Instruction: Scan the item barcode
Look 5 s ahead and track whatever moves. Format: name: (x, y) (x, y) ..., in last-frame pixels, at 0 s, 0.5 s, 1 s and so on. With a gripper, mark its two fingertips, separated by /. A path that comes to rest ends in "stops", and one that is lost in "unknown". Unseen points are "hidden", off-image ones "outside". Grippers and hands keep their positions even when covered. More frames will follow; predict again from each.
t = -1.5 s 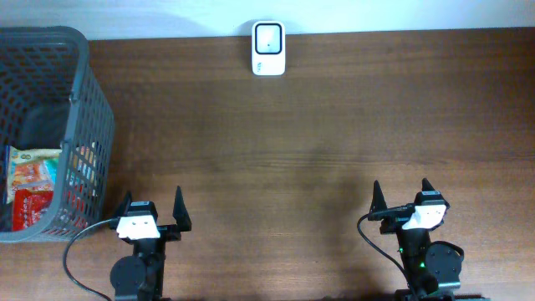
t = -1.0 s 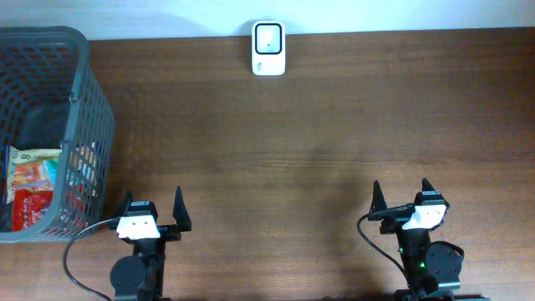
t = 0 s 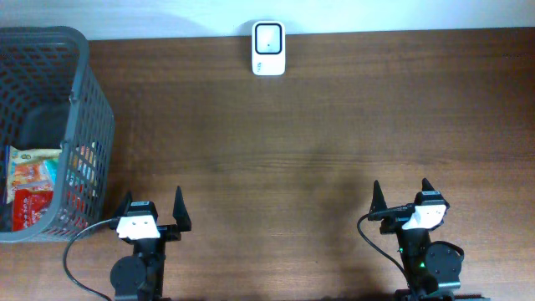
robot's left gripper: (132, 192)/(177, 188) (132, 192)/(177, 188) (132, 192)/(177, 188) (132, 192)/(177, 188) (129, 189)/(176, 188) (129, 195)/(197, 226) (159, 147)/(210, 189) outside/(24, 41) (21, 168)/(50, 147) (57, 185)/(70, 176) outside

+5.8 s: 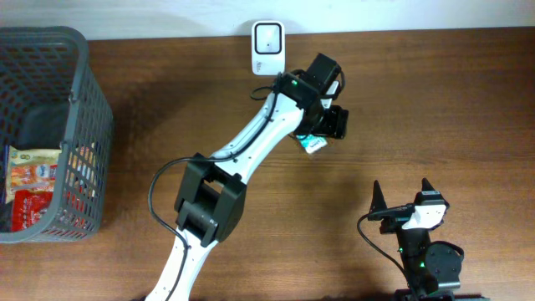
teal tissue pack: (310, 136) (310, 136) (310, 136) (323, 134) (337, 132) stops
orange tissue pack: (27, 175) (27, 175) (27, 175) (160, 158) (293, 142) (319, 139) stops
red snack bag: (38, 209) (38, 209) (38, 209) (38, 209) (38, 209) (38, 209) (38, 209) (38, 209) (40, 103) (162, 95) (286, 143)
robot's left gripper: (317, 130)/(345, 132) outside (34, 171)/(34, 171) (282, 123)/(282, 123) (306, 137)/(329, 137) (96, 74)/(135, 46) outside/(20, 147) (46, 221)/(66, 190) (18, 140)/(18, 140) (202, 63)/(202, 63) (271, 132)/(300, 137)

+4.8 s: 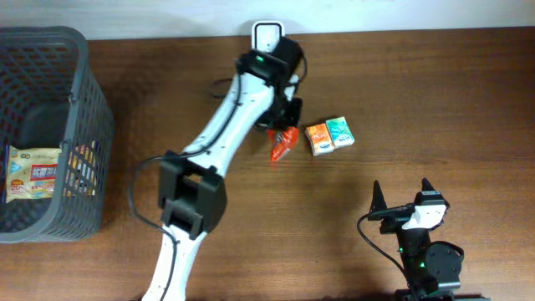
yellow snack bag: (47, 174) (47, 174) (47, 174) (47, 174) (47, 167) (100, 121) (211, 100) (256, 149) stops
robot's left gripper: (283, 126)/(284, 126) (176, 51)/(220, 42) (4, 93)/(49, 59) (31, 193)/(62, 161) (65, 187)/(65, 187) (21, 115)/(21, 115) (241, 124)/(241, 124) (237, 137)/(261, 140) (160, 112)/(203, 104) (150, 116)/(191, 104) (150, 116)/(191, 103)
robot's right gripper: (377, 182)/(421, 180) (377, 182)/(421, 180) (377, 182)/(421, 180) (377, 182)/(421, 180) (377, 182)/(421, 180) (377, 182)/(421, 180) (377, 182)/(421, 180) (377, 182)/(421, 180) (377, 182)/(421, 180) (377, 182)/(421, 180) (375, 196)/(413, 168)

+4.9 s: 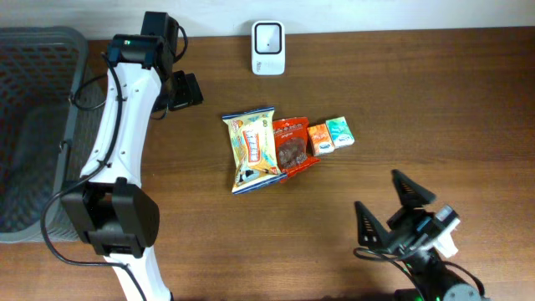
teal tissue pack: (339, 132) (339, 132) (339, 132) (339, 132) (339, 132) (336, 135) (339, 139) (351, 140) (351, 140) (326, 124) (352, 146)
orange tissue pack: (319, 139) (319, 139) (319, 139) (319, 139) (319, 139) (316, 140) (310, 144) stops
yellow snack bag: (253, 150) (253, 150) (253, 150) (253, 150) (253, 150) (252, 151) (247, 152) (242, 153) stops
robot's right gripper: (356, 200)/(390, 172) (366, 107)/(411, 101) (337, 115)/(370, 121) (366, 127)/(366, 127) (355, 118)/(392, 124) (335, 130)/(354, 132) (345, 117)/(345, 117) (346, 133)/(378, 141) (335, 147)/(353, 142) (325, 127)/(325, 127) (363, 148)/(372, 156)

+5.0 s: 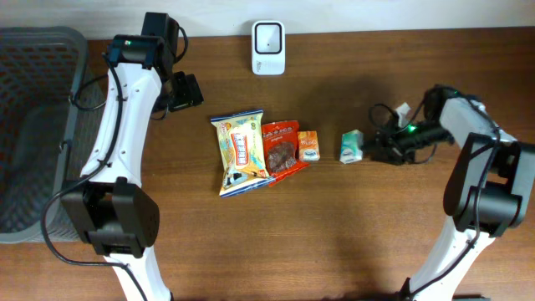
teal tissue pack: (352, 146) (357, 149) (328, 131) (290, 107) (275, 97) (277, 94) (323, 85) (280, 32) (277, 30) (276, 32) (315, 36)
robot's right gripper: (363, 148)/(372, 156) (365, 145)/(379, 152) (329, 125)/(329, 125) (280, 98)/(280, 98) (280, 98)/(280, 98) (280, 93)/(280, 93) (325, 85)/(325, 85) (277, 29)/(277, 29) (280, 32)/(280, 32) (277, 37)/(277, 36) (294, 27)/(294, 26)

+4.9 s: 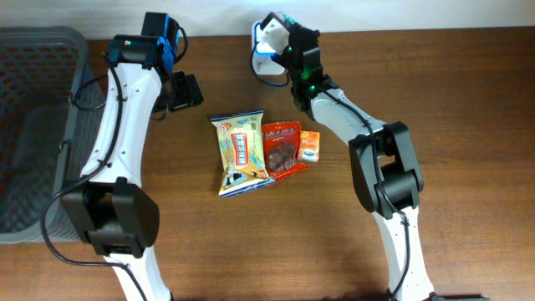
teal tissue pack: (284, 24) (439, 82) (517, 128) (532, 150) stops
orange tissue pack: (308, 145) (308, 145) (308, 145) (308, 145) (308, 145) (310, 154) (312, 141) (316, 151) (316, 151) (315, 139) (325, 139)
robot's right gripper: (288, 27)/(288, 26) (435, 48)/(436, 49) outside (449, 86)/(470, 110) (303, 136)/(332, 139) (316, 151)/(317, 151) (317, 131)/(317, 131) (340, 141)/(348, 143) (304, 151)/(314, 149) (314, 155)/(314, 155) (318, 129)/(318, 129)

